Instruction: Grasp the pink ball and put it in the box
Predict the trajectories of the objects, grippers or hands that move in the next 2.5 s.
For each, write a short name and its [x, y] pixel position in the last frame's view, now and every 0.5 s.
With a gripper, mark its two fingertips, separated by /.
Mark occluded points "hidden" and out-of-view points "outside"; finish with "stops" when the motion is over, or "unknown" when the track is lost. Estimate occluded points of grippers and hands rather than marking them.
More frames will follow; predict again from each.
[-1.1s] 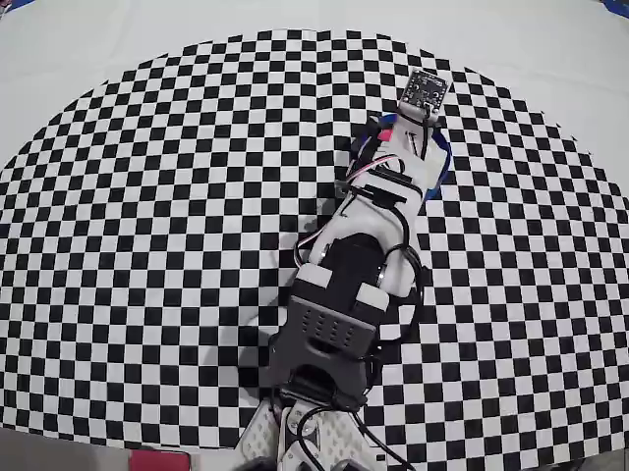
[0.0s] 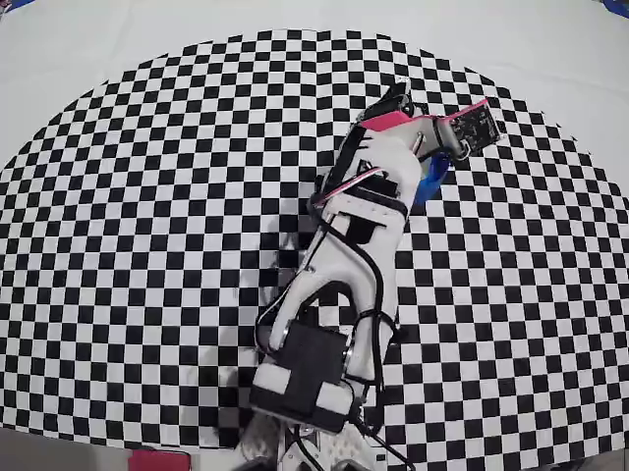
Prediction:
gripper: [427, 73]/[420, 62] [365, 99]/[365, 98] [301, 145]/[301, 144] [298, 188]/[298, 187] [301, 223]/[301, 222] [301, 224]/[301, 224]

